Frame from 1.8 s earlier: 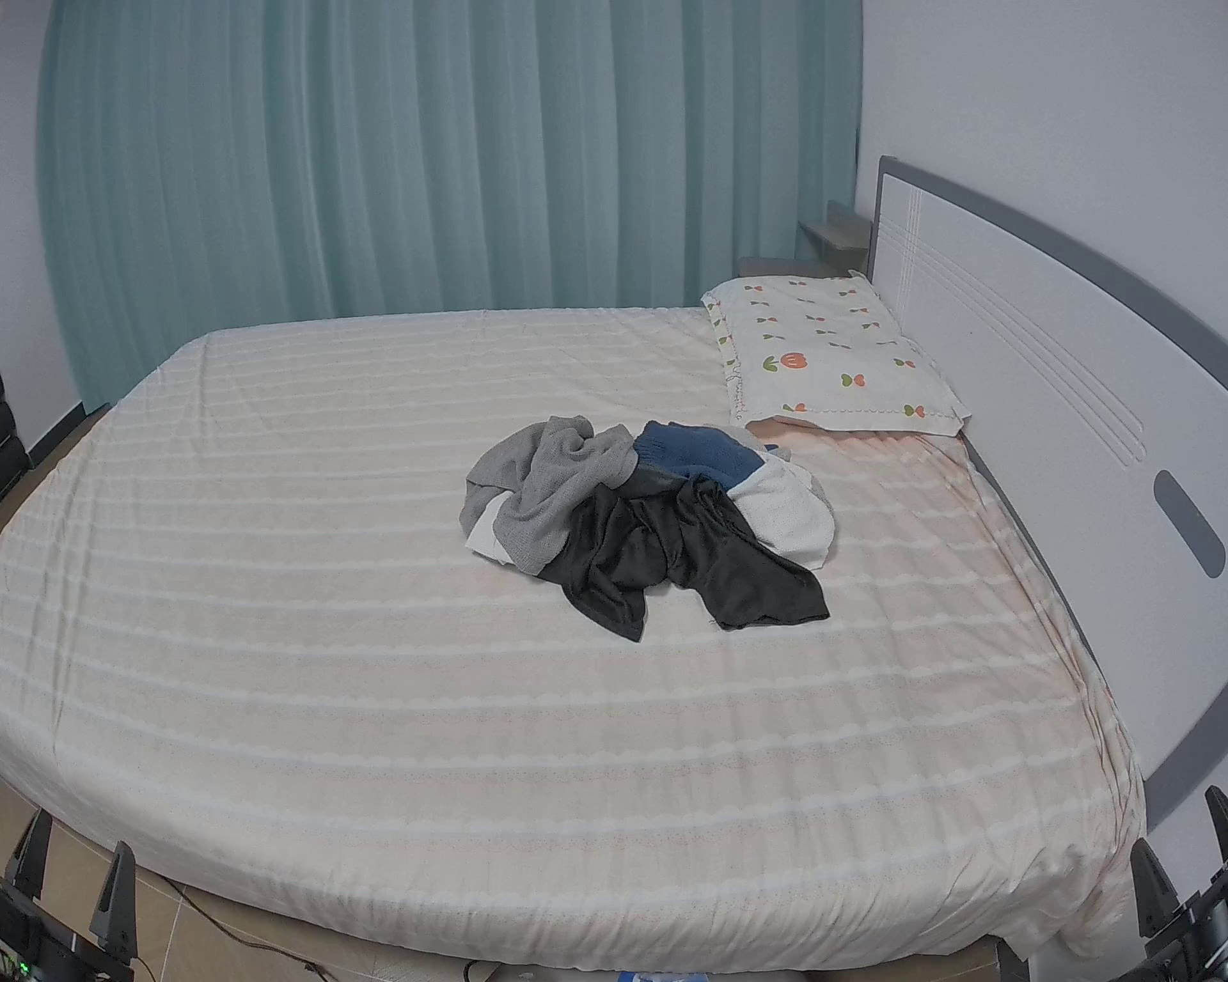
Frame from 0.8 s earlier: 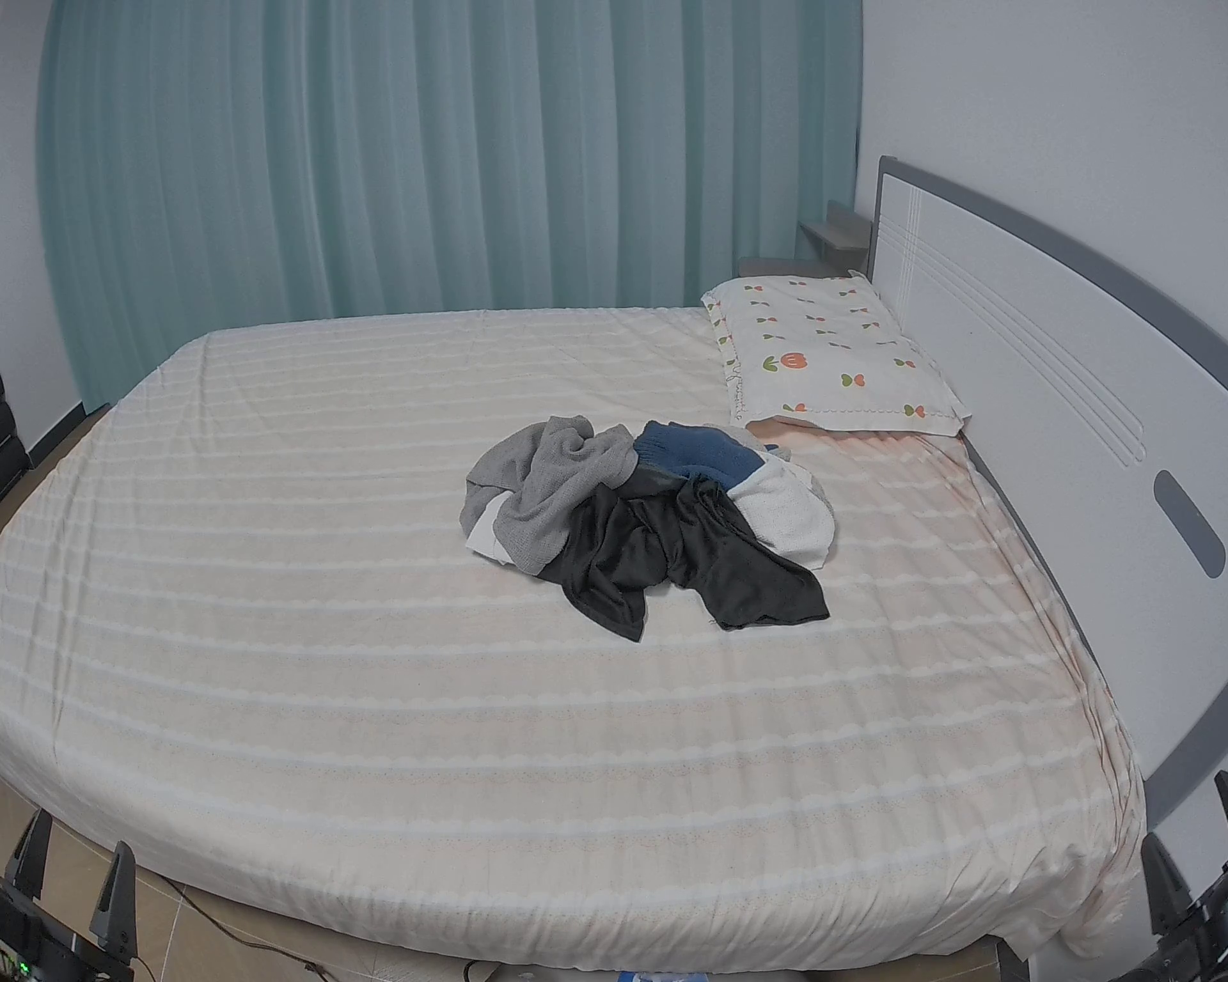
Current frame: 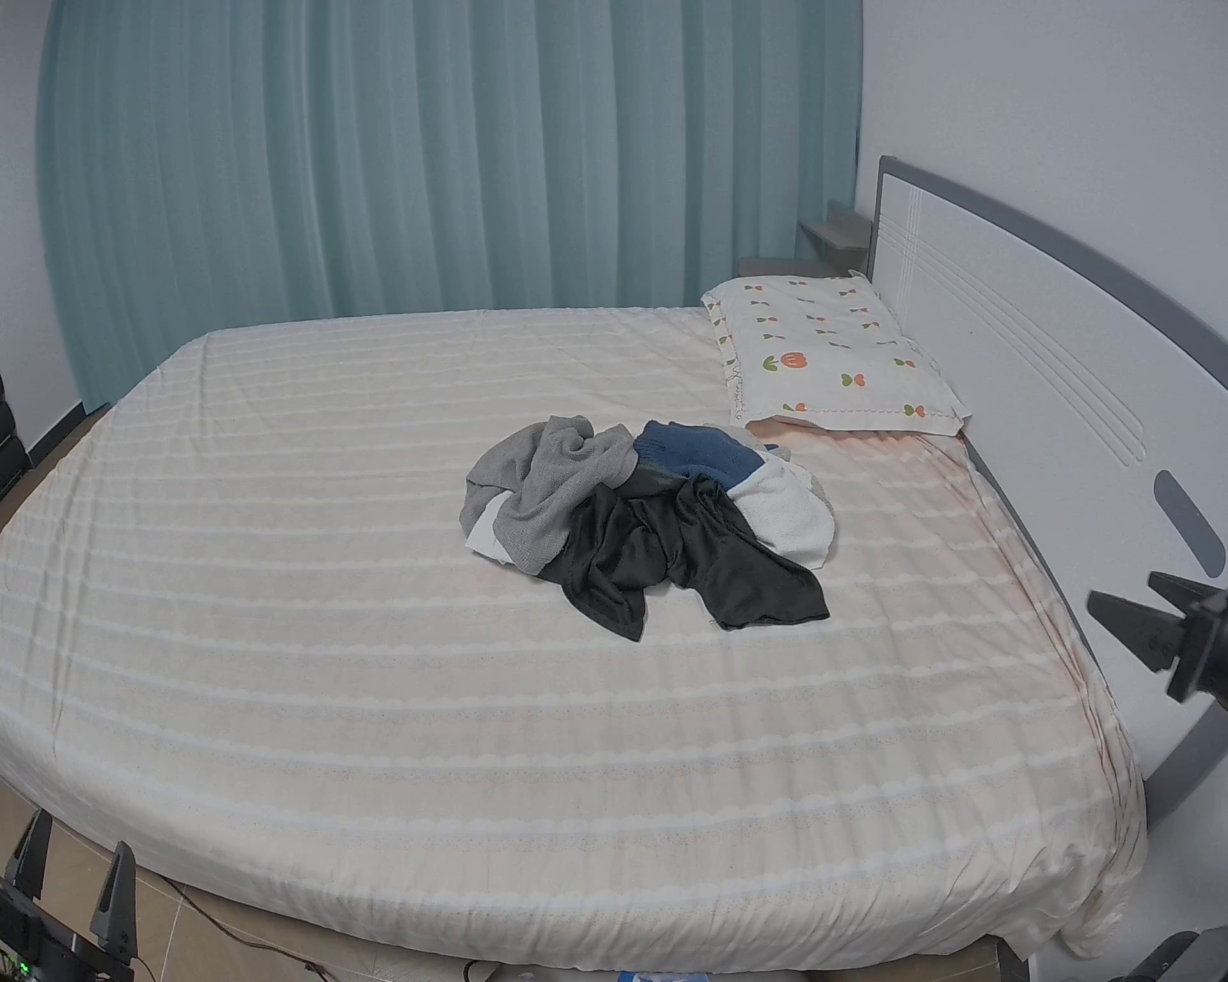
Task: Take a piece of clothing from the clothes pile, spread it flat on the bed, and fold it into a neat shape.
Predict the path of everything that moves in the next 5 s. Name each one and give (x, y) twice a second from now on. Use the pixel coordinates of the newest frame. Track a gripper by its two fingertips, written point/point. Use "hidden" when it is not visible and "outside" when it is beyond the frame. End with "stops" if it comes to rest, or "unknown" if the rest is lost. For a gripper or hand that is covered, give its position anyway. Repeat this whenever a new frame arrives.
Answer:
black T-shirt: (681, 556) (681, 556) (681, 556) (681, 556) (681, 556) (681, 556) (680, 556) (682, 567) (712, 611) (732, 638) (748, 658)
robot's left gripper: (47, 812)/(123, 845) (47, 812)/(123, 845) (47, 812)/(123, 845) (47, 812)/(123, 845) (47, 812)/(123, 845) (47, 812)/(123, 845) (47, 812)/(123, 845) (47, 812)/(123, 845) (47, 811)/(124, 845) (60, 815)/(147, 865) (71, 734)/(142, 783)
robot's right gripper: (1097, 584)/(1155, 571) (900, 527)/(977, 551) (784, 527)/(855, 563) (768, 562)/(836, 594) (755, 565)/(820, 598) (747, 587)/(802, 613) (780, 597)/(785, 599) (795, 637)/(800, 639) (828, 645)/(833, 647) (884, 644)/(886, 647) (886, 630)/(888, 633)

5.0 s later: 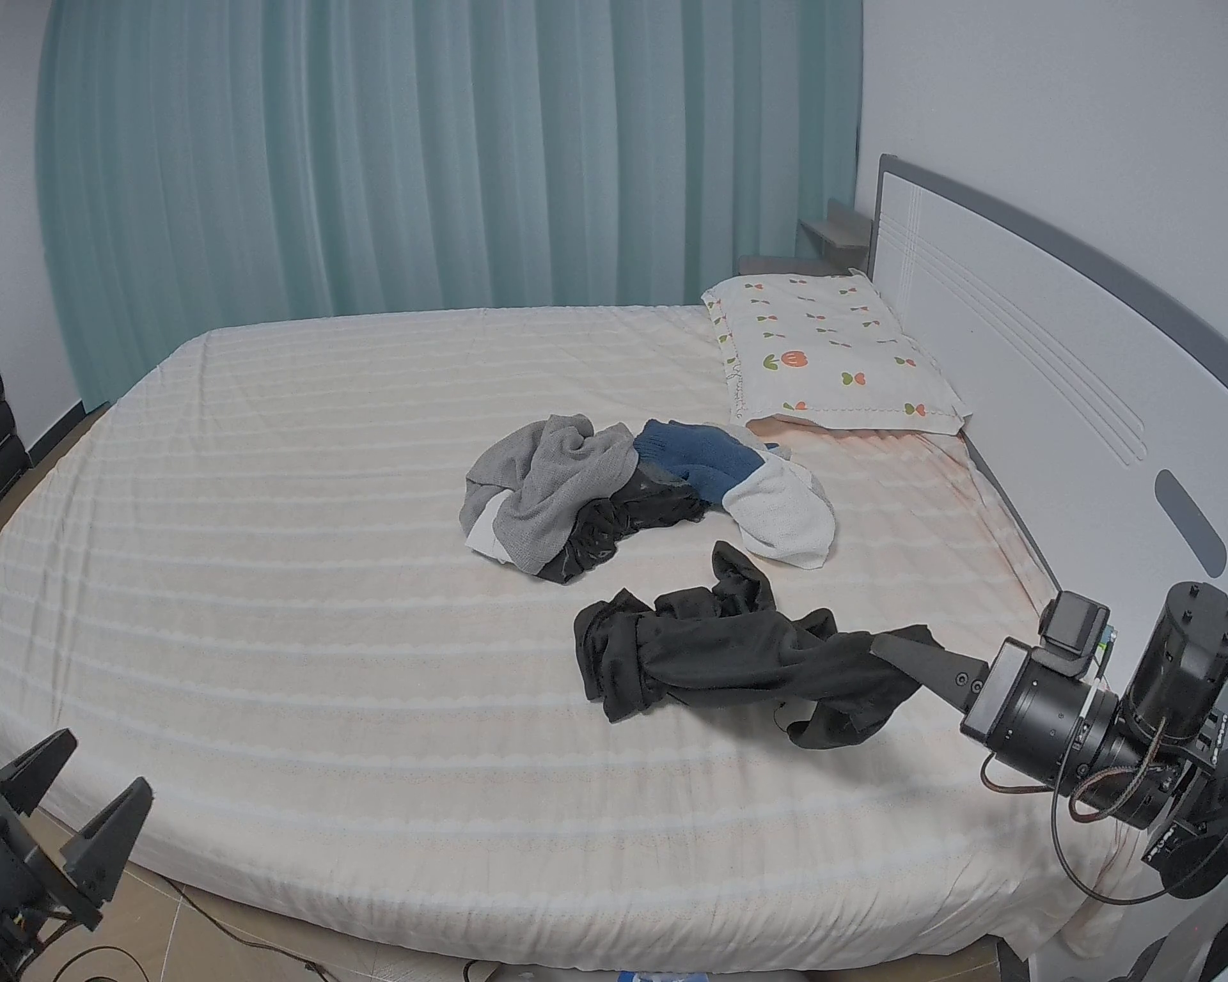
black T-shirt: (748, 658) (752, 598) (752, 566) (743, 535) (724, 517) (725, 532) (753, 547) (745, 534) (733, 524) (714, 520) (707, 522)
robot's left gripper: (71, 734)/(142, 783) (259, 685)/(356, 726) (466, 687)/(576, 705) (552, 702)/(656, 700) (458, 635)/(544, 608) (397, 610)/(477, 577) (404, 674)/(492, 652) (515, 729)/(612, 722) (611, 750)/(717, 740) (621, 739)/(716, 716) (590, 734)/(675, 704)
robot's right gripper: (886, 630)/(888, 633) (837, 429)/(840, 434) (813, 326)/(816, 333) (791, 183)/(794, 191) (829, 191)/(832, 199) (871, 235)/(873, 243) (868, 301)/(870, 307) (858, 224)/(860, 231) (820, 214)/(822, 222) (787, 209)/(790, 218) (752, 201)/(755, 211)

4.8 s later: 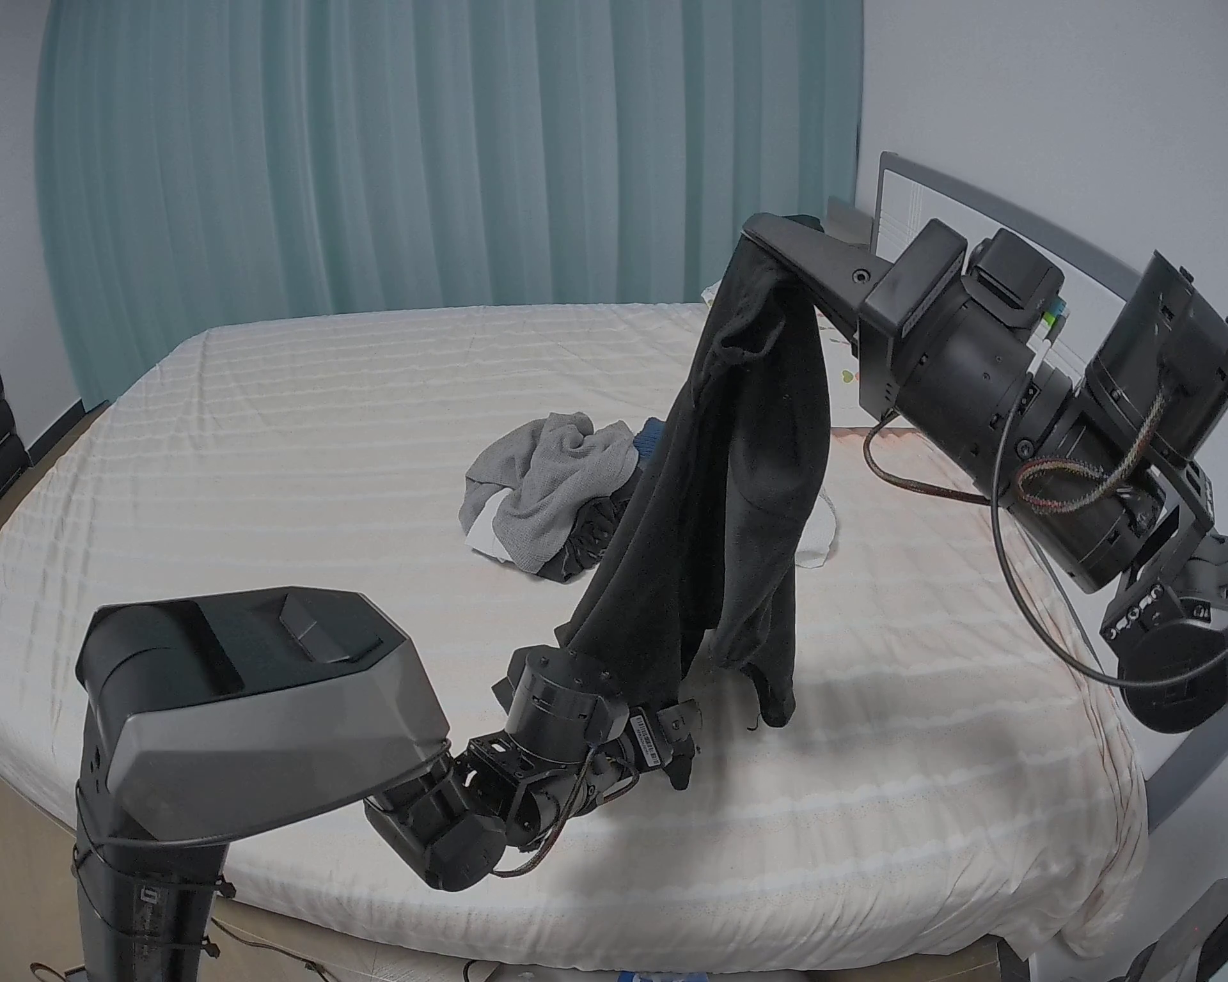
black T-shirt: (702, 518) (715, 528) (727, 538) (730, 544) (694, 532) (688, 557) (689, 591) (691, 625) (687, 619) (684, 613) (696, 613)
robot's left gripper: (600, 731)/(688, 703) (607, 722)/(648, 707) (605, 708)/(610, 706) (522, 503)/(527, 498) (447, 429)/(451, 424) (466, 597)/(469, 593) (462, 670)/(466, 666) (467, 676)/(470, 671) (471, 672)/(474, 667) (448, 649)/(451, 644) (433, 630)/(435, 624)
robot's right gripper: (766, 205)/(769, 214) (743, 210)/(746, 219) (778, 250)/(781, 258) (867, 184)/(870, 191) (895, 233)/(899, 240) (877, 445)/(880, 451) (880, 511)/(884, 516) (879, 536)/(882, 541) (881, 545)/(885, 550) (878, 530)/(882, 535) (887, 499)/(890, 504)

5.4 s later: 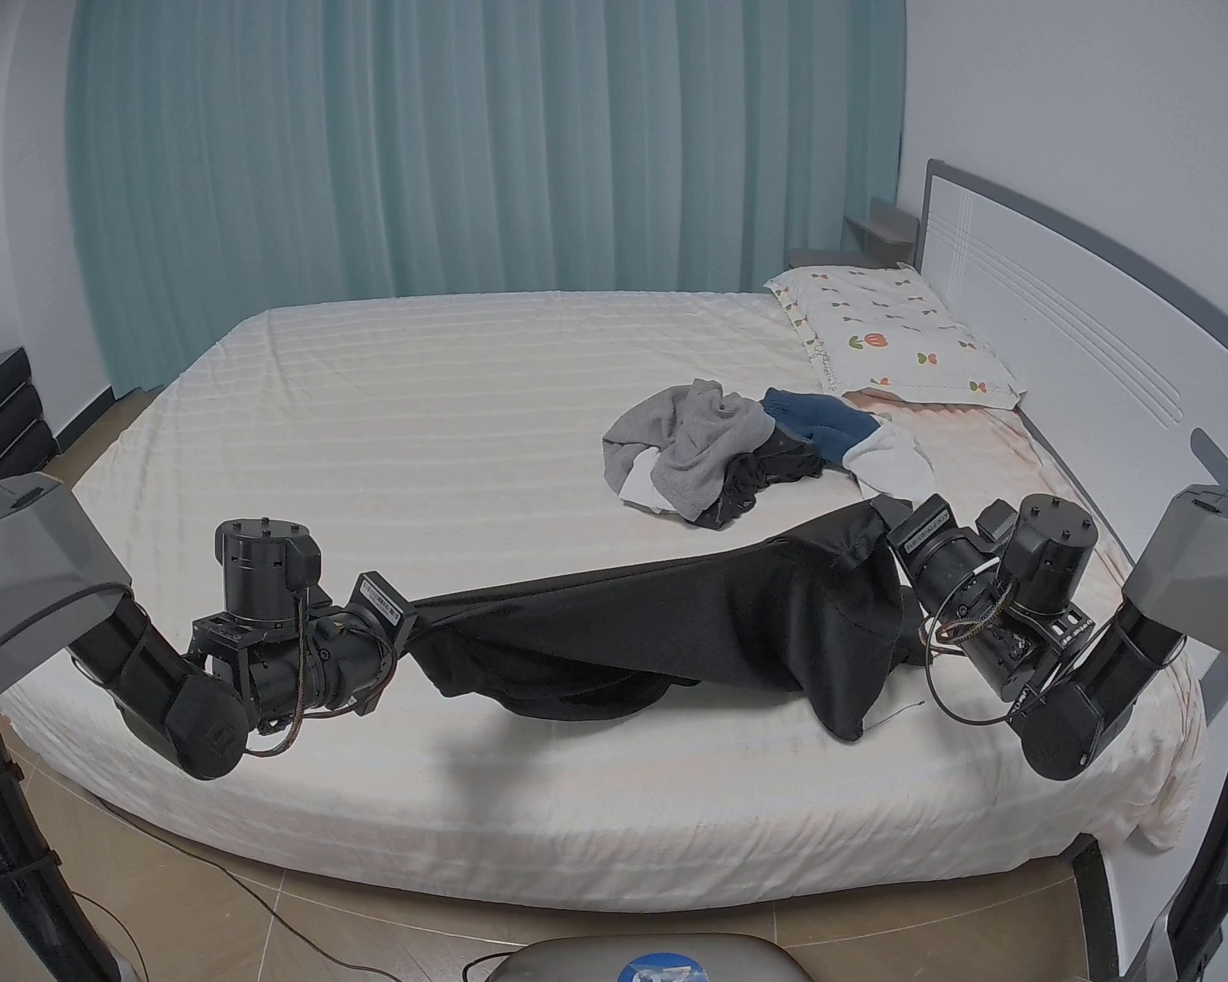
black T-shirt: (702, 623) (706, 627) (708, 631) (707, 634) (707, 637) (706, 643) (718, 612) (721, 491) (737, 520) (721, 541) (718, 600)
robot's left gripper: (429, 623)/(432, 618) (430, 624)/(433, 619) (428, 620)/(430, 615) (419, 606)/(422, 601) (410, 597)/(412, 592) (430, 610)/(433, 605) (413, 607)/(416, 600) (366, 496)/(369, 489) (380, 430)/(383, 423) (452, 454)/(456, 448) (507, 489)/(510, 483)
robot's right gripper: (885, 493)/(887, 498) (877, 498)/(880, 503) (874, 501)/(877, 506) (877, 490)/(880, 495) (880, 486)/(883, 491) (891, 504)/(894, 509) (986, 462)/(989, 467) (1118, 162)/(1120, 171) (1077, 162)/(1080, 170) (1010, 217)/(1013, 223) (956, 291)/(959, 295)

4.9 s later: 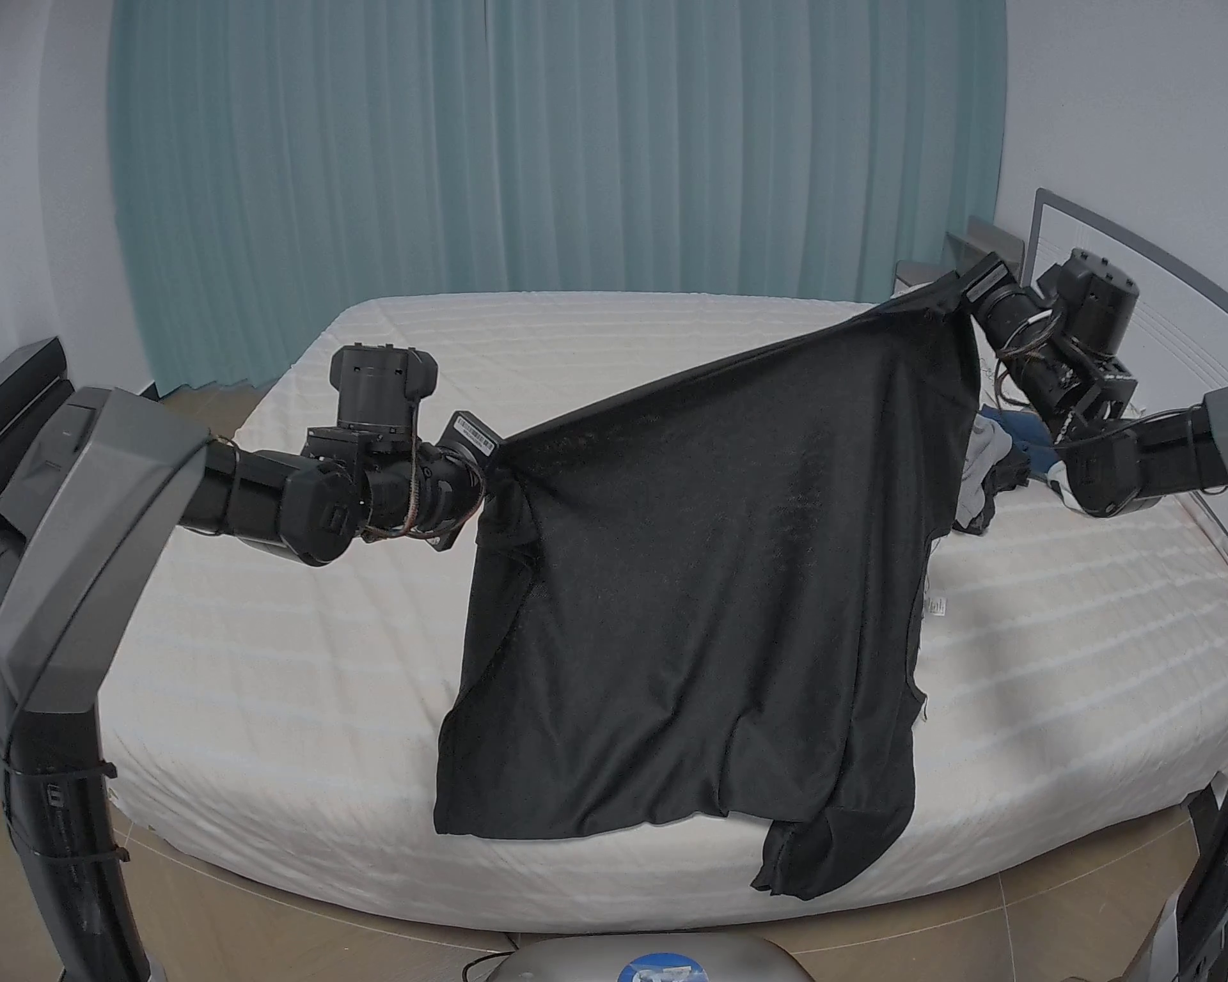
black T-shirt: (721, 587) (704, 652) (691, 698) (687, 698) (687, 698) (687, 698) (687, 692) (685, 675) (667, 672) (631, 675) (616, 678)
robot's left gripper: (500, 477)/(503, 472) (527, 516)/(530, 511) (505, 606)/(546, 541) (459, 616)/(506, 553) (459, 582)/(503, 513) (444, 651)/(491, 583) (431, 717)/(471, 643) (434, 740)/(471, 663) (438, 731)/(473, 651) (423, 722)/(459, 644) (365, 728)/(415, 664)
robot's right gripper: (971, 266)/(974, 271) (916, 375)/(920, 379) (854, 478)/(906, 521) (863, 566)/(918, 604) (869, 625)/(922, 668) (879, 648)/(929, 693) (884, 681)/(930, 725) (881, 692)/(926, 736) (875, 696)/(921, 738) (854, 705)/(903, 745) (788, 715)/(844, 747)

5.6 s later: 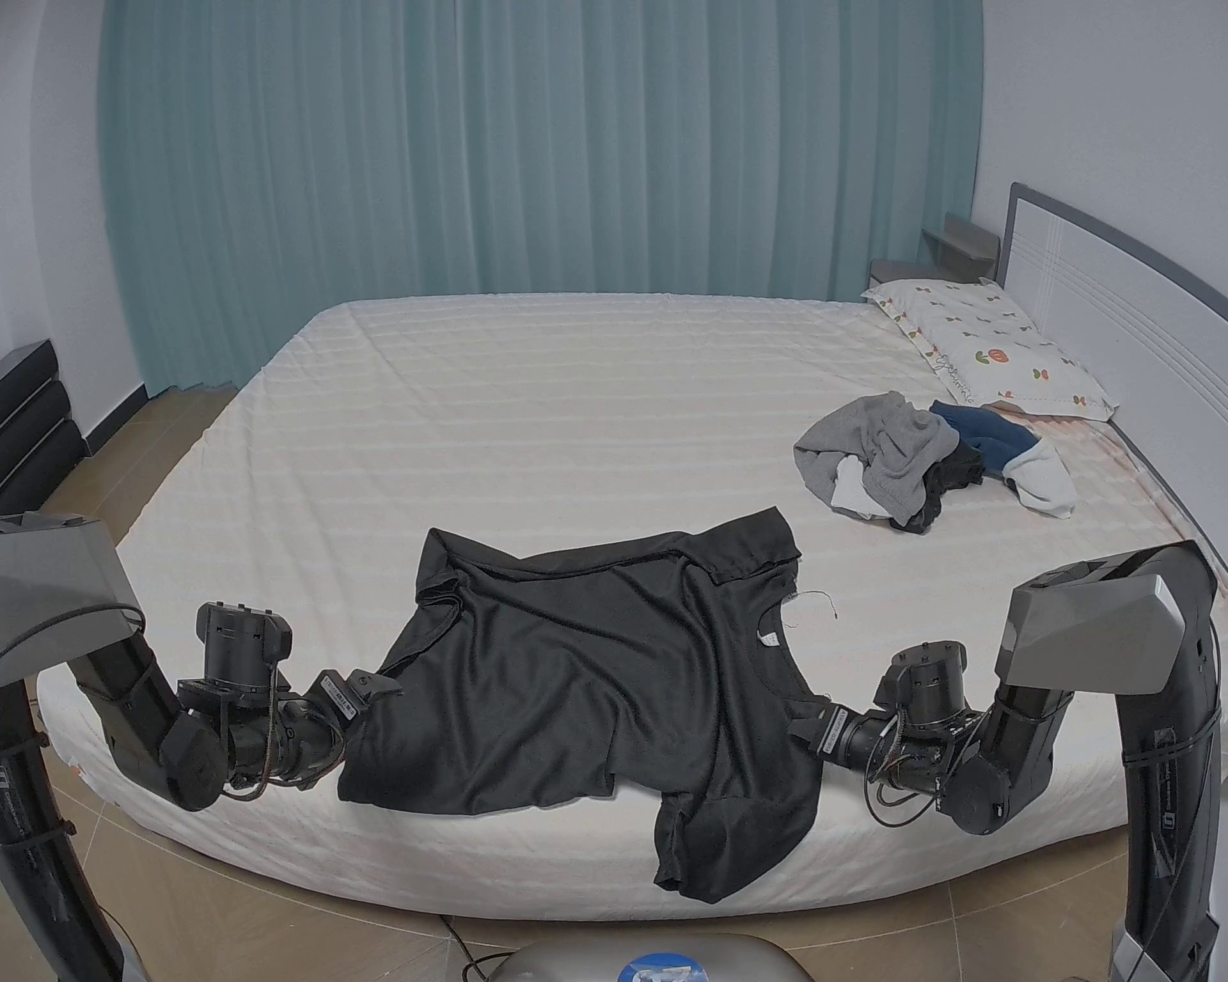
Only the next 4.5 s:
black T-shirt: (599, 683) (613, 683) (636, 685) (655, 681) (656, 681) (656, 681) (656, 682) (654, 683) stops
robot's left gripper: (347, 751)/(397, 688) (342, 771)/(392, 709) (336, 795)/(394, 743) (337, 799)/(395, 749) (346, 788)/(407, 741) (353, 788)/(418, 746) (386, 768)/(390, 765) (377, 767)/(381, 765) (363, 757)/(366, 754) (344, 761)/(348, 759)
robot's right gripper: (796, 716)/(820, 728) (867, 726)/(870, 727) (919, 713)/(921, 715) (948, 683)/(951, 685) (946, 675)/(949, 677) (941, 682)/(943, 684) (930, 686)/(942, 693) (900, 703)/(950, 728) (863, 749)/(917, 761) (914, 774)/(917, 774)

